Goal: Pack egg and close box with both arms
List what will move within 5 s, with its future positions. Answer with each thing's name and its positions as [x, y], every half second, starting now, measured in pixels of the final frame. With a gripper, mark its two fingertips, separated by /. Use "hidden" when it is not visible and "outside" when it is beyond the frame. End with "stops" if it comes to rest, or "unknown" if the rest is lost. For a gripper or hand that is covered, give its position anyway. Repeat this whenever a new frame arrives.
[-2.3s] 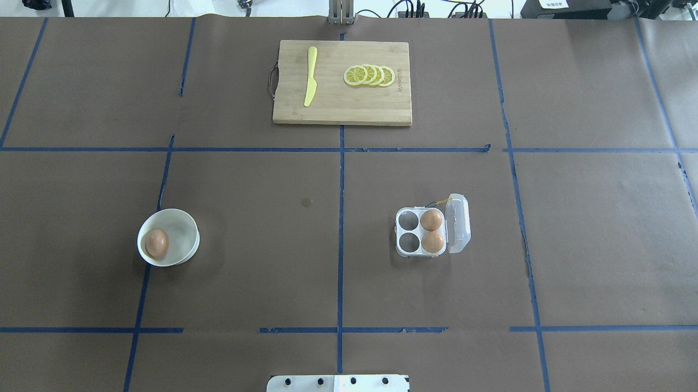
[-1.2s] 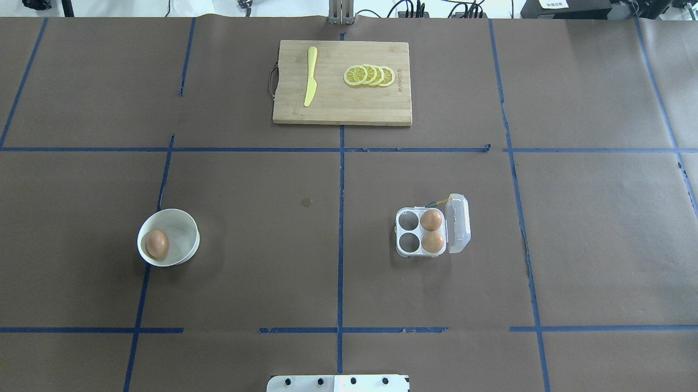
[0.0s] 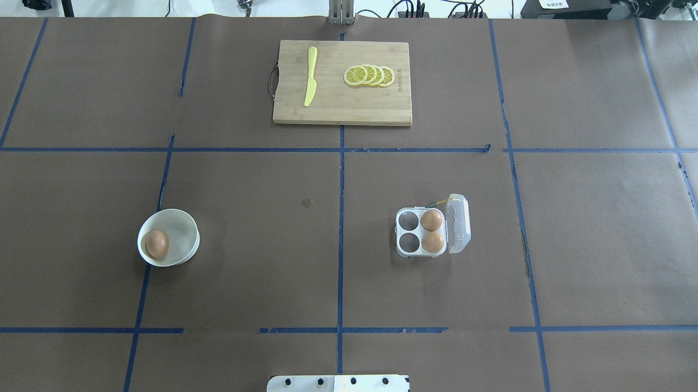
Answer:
brown egg: [156, 243] [156, 243] [156, 243] [156, 243] [156, 243] [158, 242] [163, 241] [167, 241] [172, 243] [177, 245] [188, 231]
robot's left gripper: outside [36, 109]/[64, 134] [119, 182]/[149, 191] [149, 224]/[177, 225] [149, 230]/[179, 228] [150, 233]/[179, 230] [154, 240]/[184, 237] [161, 244]/[190, 242] [171, 243]/[199, 241] [178, 241]/[200, 240] [175, 230]/[196, 230]

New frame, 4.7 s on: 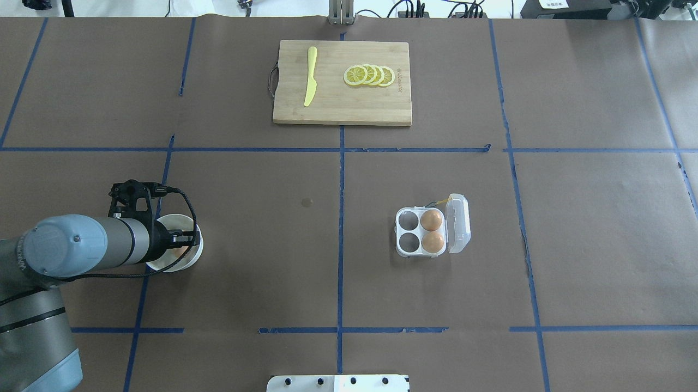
brown egg: [180, 246] [197, 217] [214, 188] [285, 167] [356, 191] [410, 216] [416, 226] [412, 240] stops
robot's left gripper: [178, 238]/[198, 237] [173, 217]/[193, 219] [213, 182]/[232, 190] [287, 157]/[301, 172] [361, 179]/[372, 199] [415, 207]/[427, 226] [425, 216]/[436, 235] [419, 212]/[438, 244] [408, 193]/[431, 230] [344, 158]/[368, 194] [210, 93]/[241, 124]

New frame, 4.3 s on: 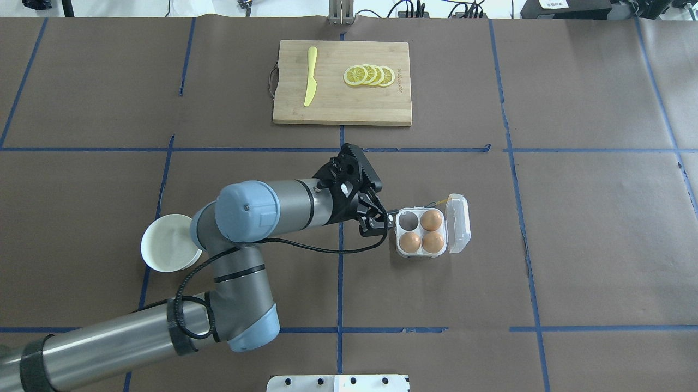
robot's left gripper: [374, 174]/[397, 211] [267, 117]/[295, 151] [113, 89]/[148, 115] outside/[16, 92] outside outside outside outside outside stops
robot's right gripper: outside outside outside outside outside outside [678, 163]/outside [579, 195]/[579, 195] [479, 211]/[479, 211] [431, 210]/[431, 210] [473, 194]/[474, 194]

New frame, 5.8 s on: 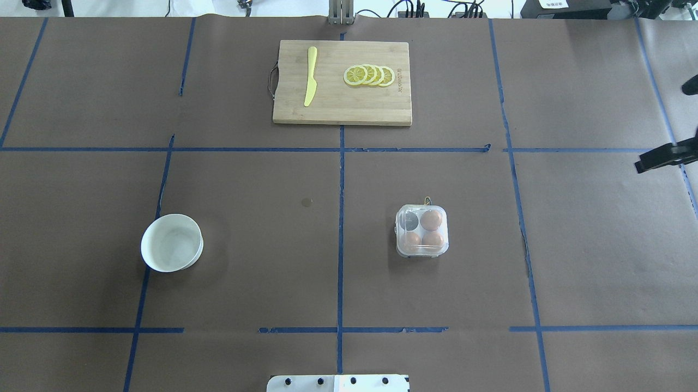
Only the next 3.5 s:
robot's right gripper: [646, 168]/[690, 160] outside outside outside outside outside stops

